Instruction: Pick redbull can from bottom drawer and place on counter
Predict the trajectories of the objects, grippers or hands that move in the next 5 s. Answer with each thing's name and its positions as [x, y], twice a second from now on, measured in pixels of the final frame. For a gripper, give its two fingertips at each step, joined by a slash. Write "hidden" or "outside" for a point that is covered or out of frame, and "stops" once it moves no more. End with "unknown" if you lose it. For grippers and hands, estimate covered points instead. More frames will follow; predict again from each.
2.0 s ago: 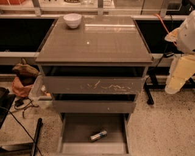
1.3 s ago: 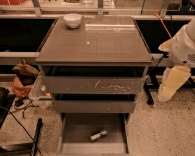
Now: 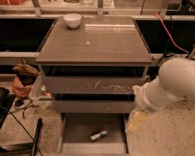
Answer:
robot gripper: [129, 131]/[133, 88] [113, 146]/[118, 109] [109, 148]/[114, 114] [106, 148]/[112, 116] [103, 145]/[109, 116] [100, 143]/[106, 117] [100, 146]/[106, 122] [99, 145]/[105, 122] [97, 143]/[103, 121] [96, 143]/[102, 123] [96, 144]/[100, 126]

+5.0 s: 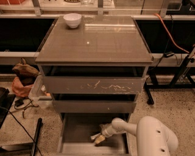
silver and blue Red Bull can: [99, 136] [98, 135] [98, 134] [105, 121] [108, 117] [108, 115] [107, 108] [106, 97] [107, 86] [110, 75] [113, 64]
robot gripper: [96, 144]/[100, 126] [96, 139]/[98, 129] [96, 137]/[98, 130] [103, 125]/[106, 117] [106, 120]/[109, 112] [106, 118]/[109, 110] [105, 113]/[108, 104] [104, 102]/[107, 92] [105, 92]/[108, 80] [108, 81]/[111, 69] [111, 70]/[115, 57]

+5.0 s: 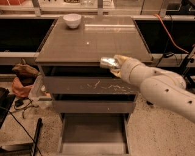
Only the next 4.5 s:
silver and blue Red Bull can: [113, 64] [117, 49] [118, 40] [114, 40] [108, 42] [108, 42] [108, 41] [108, 42] [111, 36] [112, 33]
robot gripper: [111, 70]/[115, 57] [115, 56]/[118, 42] [115, 47]/[119, 33] [111, 46]/[115, 34] [105, 47]/[109, 36] [105, 47]/[109, 36] [105, 47]/[109, 35] [104, 49]/[112, 31] [104, 53]/[117, 23] [109, 55]/[123, 20]

